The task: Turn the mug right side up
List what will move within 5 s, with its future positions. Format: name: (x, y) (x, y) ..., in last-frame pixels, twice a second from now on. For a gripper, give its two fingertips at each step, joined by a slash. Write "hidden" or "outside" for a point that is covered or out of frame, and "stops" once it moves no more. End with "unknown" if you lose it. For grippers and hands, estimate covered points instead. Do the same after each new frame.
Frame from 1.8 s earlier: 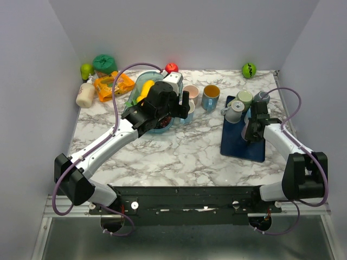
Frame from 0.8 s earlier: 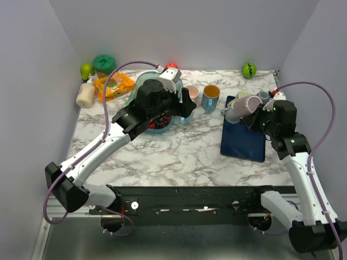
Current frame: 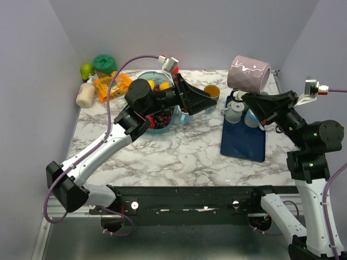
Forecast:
mauve mug with squiggles: (248, 75) (249, 75) (249, 75) (243, 78) (227, 86) (214, 102) (206, 115) stops
robot's left gripper: (211, 95)/(216, 101) (226, 95)/(227, 98) (238, 95)/(238, 96) (242, 94)/(242, 94) (224, 97)/(225, 97) (205, 113)/(206, 113) (198, 127)/(200, 127) (198, 126)/(199, 127) (196, 124)/(203, 127) (192, 111)/(207, 117) (180, 104)/(199, 110)
robot's right gripper: (245, 94)/(245, 94) (244, 94)/(244, 94) (242, 96)/(242, 96) (243, 95)/(243, 95) (241, 98)/(252, 100) (246, 106)/(262, 114) (243, 112)/(259, 121) (241, 115)/(257, 124) (242, 119)/(260, 126) (244, 124)/(262, 128) (250, 124)/(268, 123)

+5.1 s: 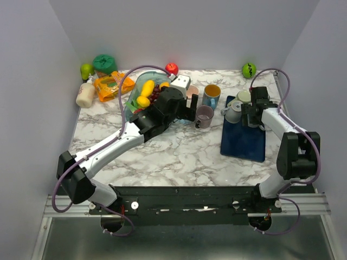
blue and white gradient mug: (253, 118) (252, 118) (251, 118) (250, 118) (251, 114) (251, 111) (249, 103) (243, 88) (245, 79) (249, 74) (253, 74)
robot's left gripper: (177, 102)/(195, 108) (166, 101)/(185, 105) (166, 109)/(184, 113) (166, 111)/(184, 114) (166, 111)/(184, 114) (166, 111)/(184, 114) (174, 109)/(190, 114) (198, 104)/(210, 111) (228, 94)/(233, 99) (244, 93)/(245, 94) (247, 93)/(247, 94)
robot's right gripper: (249, 124)/(267, 122) (244, 124)/(261, 122) (244, 127)/(257, 128) (248, 125)/(260, 126) (251, 124)/(256, 124) (253, 123)/(255, 123) (251, 111)/(254, 112) (241, 102)/(243, 102) (244, 95)/(245, 94) (245, 92)/(246, 91) (247, 92)/(248, 91)

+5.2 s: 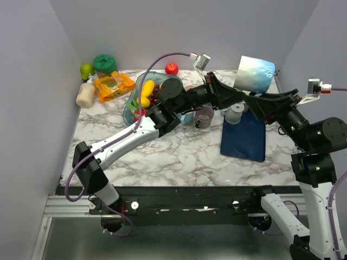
blue and white gradient mug: (254, 75) (223, 97) (192, 119) (177, 133) (184, 133) stops
pale grey footed mug: (234, 112) (234, 112) (234, 112) (234, 112) (234, 112) (234, 112) (234, 112) (234, 112) (235, 113) (238, 116) (239, 117)
robot's left gripper: (244, 93)/(246, 94) (211, 98)/(214, 99) (173, 126)/(175, 127) (170, 140)/(172, 141) (179, 140)/(181, 141) (179, 141)/(181, 142) (172, 136)/(184, 140) (168, 124)/(183, 129) (164, 118)/(179, 123) stops
robot's right gripper: (244, 95)/(250, 92) (249, 98)/(261, 99) (246, 98)/(259, 102) (239, 100)/(254, 106) (236, 108)/(252, 115) (235, 117)/(251, 125) (232, 121)/(245, 133) (229, 106)/(237, 121) (230, 106)/(236, 121) (233, 115)/(239, 128) (236, 117)/(245, 130)

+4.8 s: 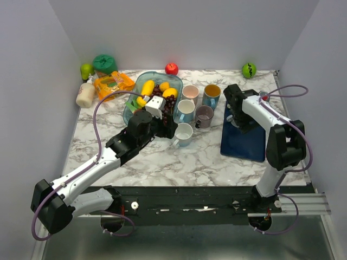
pale grey footed mug: (239, 118) (239, 117) (240, 117) (240, 117) (241, 118) (243, 119) (241, 120) (234, 92) (222, 71) (216, 68) (216, 66)
robot's left gripper: (163, 120)/(178, 125) (162, 120)/(177, 125) (161, 119)/(175, 124) (160, 119)/(175, 124) (159, 119)/(174, 123) (159, 119)/(173, 123) (160, 119)/(175, 124) (179, 106)/(192, 114) (202, 89)/(208, 95) (209, 85)/(211, 85) (209, 83)/(210, 82)
robot's right gripper: (238, 119)/(246, 132) (232, 112)/(239, 125) (233, 115)/(238, 124) (234, 114)/(240, 124) (235, 117)/(239, 124) (238, 120)/(238, 120) (238, 124)/(238, 124) (231, 100)/(231, 100) (222, 84)/(222, 84) (214, 83)/(214, 83) (212, 82)/(212, 82)

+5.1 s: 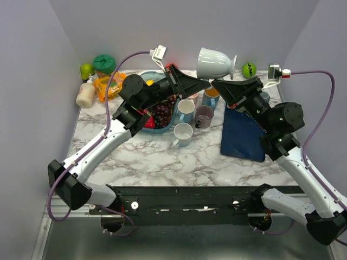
pale grey footed mug: (216, 66) (218, 68) (210, 92) (208, 127) (205, 139) (207, 136) stops
robot's left gripper: (209, 82)/(210, 82) (208, 83)/(209, 83) (199, 94)/(200, 95) (199, 131)/(201, 132) (199, 141)/(201, 142) (203, 136)/(205, 137) (195, 141)/(202, 145) (193, 129)/(206, 139) (183, 124)/(199, 136) (178, 120)/(194, 131) (174, 117)/(191, 127)
robot's right gripper: (212, 82)/(212, 82) (212, 85)/(213, 84) (222, 102)/(232, 104) (245, 113)/(257, 124) (240, 117)/(253, 128) (232, 122)/(247, 131) (235, 123)/(250, 134) (241, 122)/(256, 132) (230, 101)/(242, 112) (231, 97)/(242, 108) (237, 100)/(245, 110)

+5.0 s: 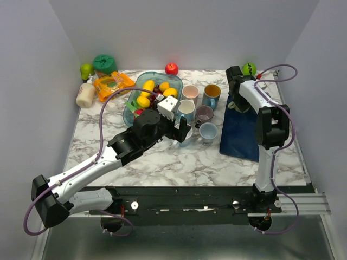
light green mug: (242, 103) (243, 106) (242, 106) (242, 105) (241, 103) (239, 100) (241, 81) (236, 73) (239, 69) (242, 68) (242, 72)
robot's left gripper: (174, 117)/(191, 127) (174, 116)/(190, 126) (173, 118)/(189, 127) (171, 118)/(188, 127) (171, 118)/(188, 127) (172, 119)/(188, 127) (184, 109)/(199, 118) (211, 94)/(220, 103) (228, 85)/(232, 90) (234, 86)/(234, 88) (233, 88)/(234, 89)
robot's right gripper: (237, 100)/(245, 110) (240, 113)/(246, 119) (234, 109)/(246, 113) (236, 109)/(245, 111) (241, 109)/(241, 109) (240, 110)/(240, 110) (241, 93)/(241, 93) (235, 87)/(235, 87) (238, 87)/(238, 87) (237, 87)/(237, 87) (236, 90)/(237, 89)

